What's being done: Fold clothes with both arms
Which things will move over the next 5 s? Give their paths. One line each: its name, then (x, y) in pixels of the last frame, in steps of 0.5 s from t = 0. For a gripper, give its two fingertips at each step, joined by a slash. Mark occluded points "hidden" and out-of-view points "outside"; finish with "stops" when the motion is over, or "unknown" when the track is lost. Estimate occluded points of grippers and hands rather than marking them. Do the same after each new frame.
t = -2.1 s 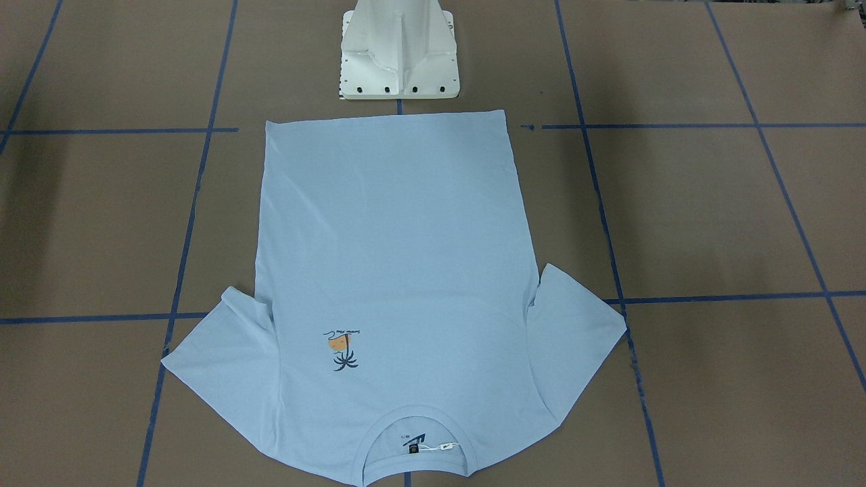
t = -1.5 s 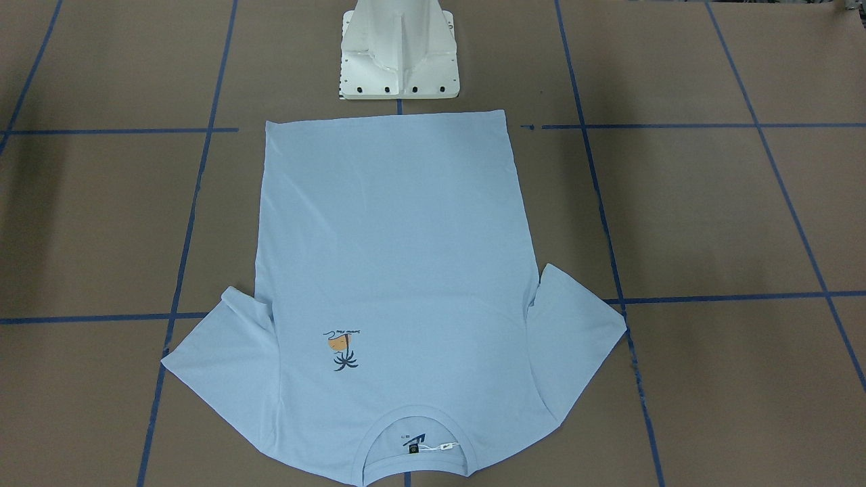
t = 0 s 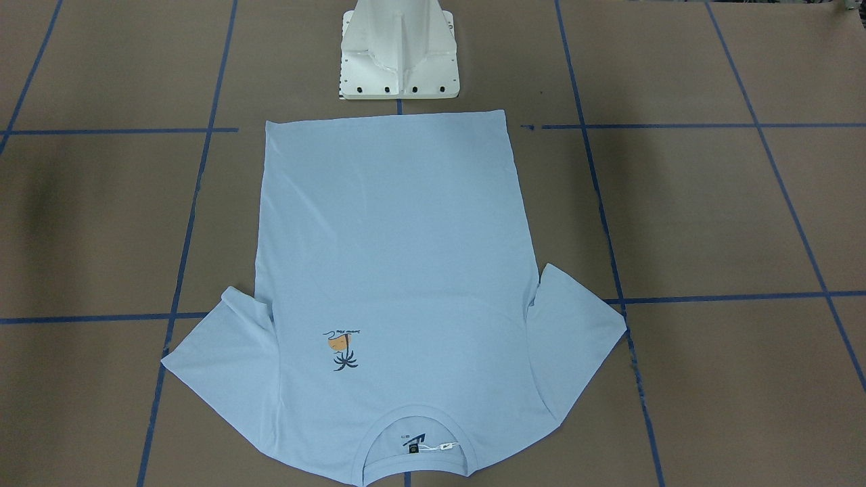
robot's right gripper: outside (6, 306)/outside (150, 374)/(95, 384) (175, 381)/(133, 388) (181, 371)/(148, 376) (191, 360)/(164, 365) (183, 362)/(182, 363) (204, 352)/(203, 352) (283, 338)/(282, 338) (328, 341)/(328, 341) (354, 334)/(338, 334)

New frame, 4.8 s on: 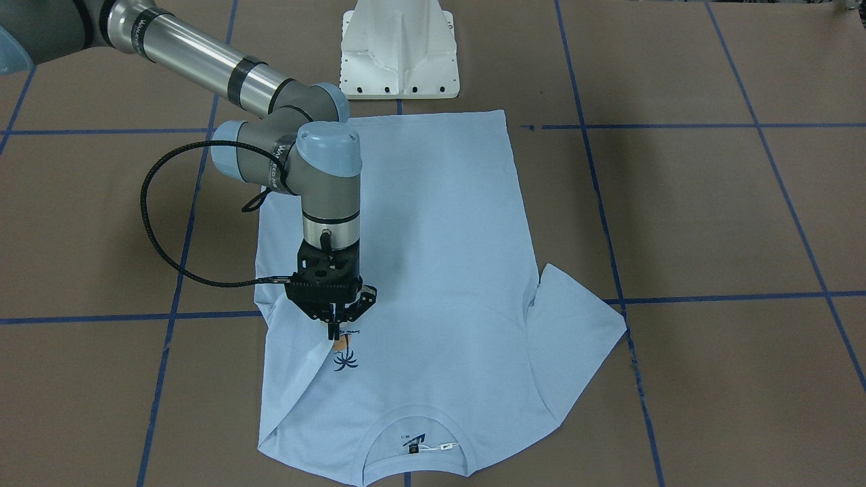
robot's left gripper: outside outside outside/(848, 202) (813, 269)/(760, 255) (719, 329)/(680, 324) (659, 333)/(632, 333) (636, 326)/(611, 326) (632, 326)/(610, 326) (629, 326)/(608, 327) (613, 326)/(610, 326) (583, 331)/(583, 331)
robot's right gripper: (336, 338)/(334, 338) (380, 329)/(340, 329) (306, 323)/(236, 333) (96, 313)/(16, 339) (9, 308)/outside stops

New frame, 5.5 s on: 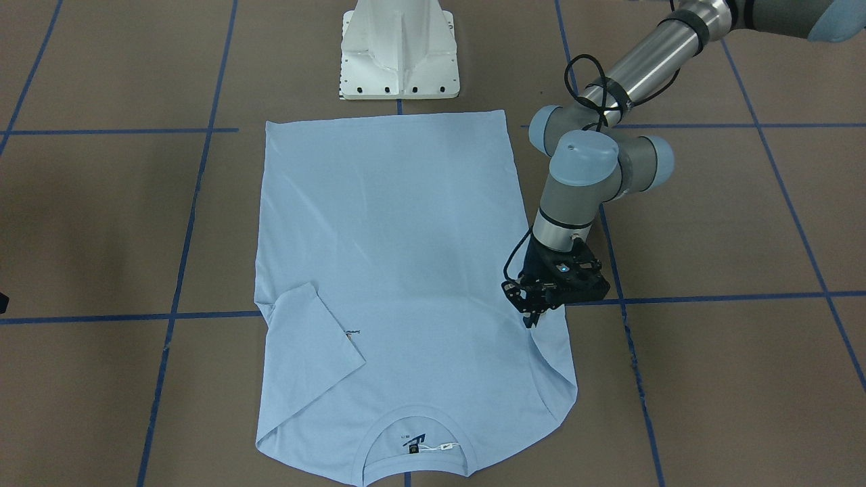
robot's left gripper: (531, 325)/(530, 325) (501, 332)/(500, 332) (494, 339)/(487, 341) (505, 321)/(463, 325) (521, 259)/(472, 256) (509, 191)/(465, 184) (498, 139)/(463, 138) (503, 124)/(481, 126) (505, 119)/(483, 121) stops
robot's right gripper: (3, 307)/outside (3, 307)/outside (4, 306)/outside (20, 303)/outside (114, 282)/(56, 302) (215, 199)/(170, 210) (273, 151)/(236, 152) (287, 140)/(252, 141) stops

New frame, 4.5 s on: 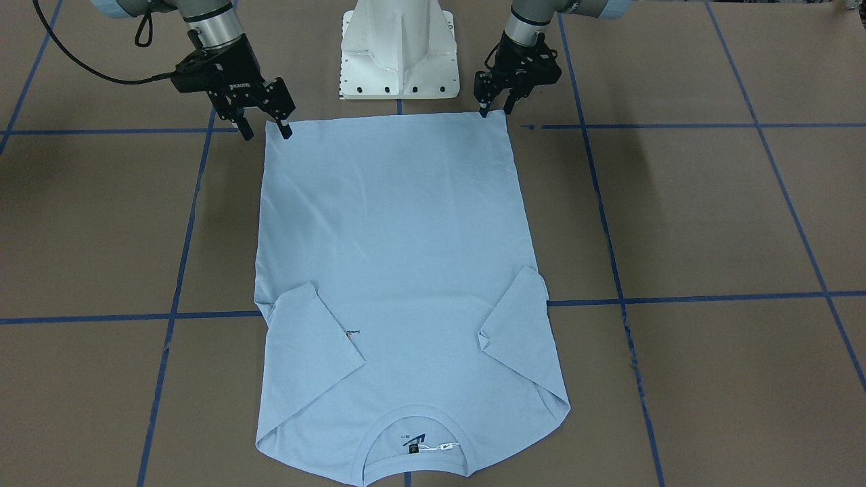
robot's left gripper: (505, 115)/(482, 117) (503, 115)/(484, 117) (492, 116)/(491, 116) (489, 115)/(489, 115) (486, 114)/(485, 114) (483, 112)/(482, 112) stops
robot's right gripper: (288, 139)/(252, 140) (289, 139)/(253, 140) (291, 138)/(256, 139) (290, 136)/(263, 134) (286, 132)/(261, 129) (283, 137)/(258, 134) (282, 135)/(265, 133) (284, 132)/(266, 131) (283, 132)/(265, 131) (275, 134)/(266, 134) (268, 131)/(267, 131)

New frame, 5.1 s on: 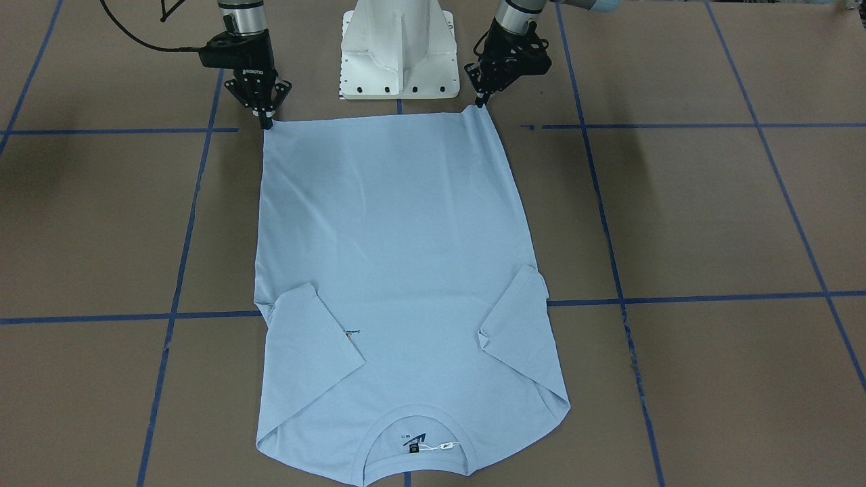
light blue T-shirt: (403, 298) (406, 259) (409, 226) (413, 254) (418, 282) (425, 308) stops
robot's left gripper: (479, 107)/(479, 107) (485, 46)/(484, 46) (505, 25)/(504, 25) (539, 80)/(538, 80) (566, 170)/(565, 170) (576, 265)/(575, 265) (574, 330)/(573, 330) (575, 339)/(574, 339) (578, 332)/(554, 334) (568, 260)/(523, 256) (542, 218)/(507, 217)
robot's right gripper: (269, 129)/(268, 129) (268, 82)/(267, 82) (262, 58)/(261, 58) (267, 104)/(266, 104) (255, 223)/(254, 223) (273, 328)/(272, 328) (273, 360)/(272, 359) (283, 354)/(282, 353) (301, 350)/(275, 347) (312, 318)/(254, 321) (308, 309)/(251, 313)

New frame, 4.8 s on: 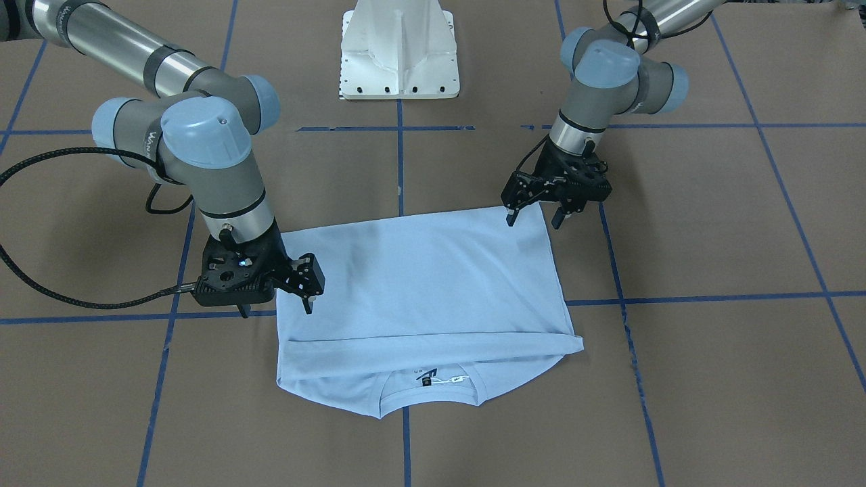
light blue T-shirt: (425, 308) (425, 308) (425, 308) (425, 308) (435, 304) (461, 305) (516, 321) (559, 352) stops
robot's left gripper: (552, 228)/(510, 225) (539, 217)/(517, 217) (543, 217)/(522, 216) (539, 215)/(520, 215) (533, 214)/(533, 214) (593, 237)/(592, 237) (670, 321)/(670, 321) (730, 405)/(729, 405) (738, 383)/(702, 379) (718, 358)/(663, 351) (702, 353)/(649, 346)
robot's right gripper: (308, 310)/(251, 314) (309, 308)/(252, 312) (309, 308)/(252, 312) (309, 308)/(252, 311) (310, 307)/(253, 311) (310, 307)/(253, 311) (311, 307)/(254, 310) (315, 304)/(258, 308) (357, 299)/(303, 298) (424, 300)/(378, 292) (438, 303)/(408, 297)

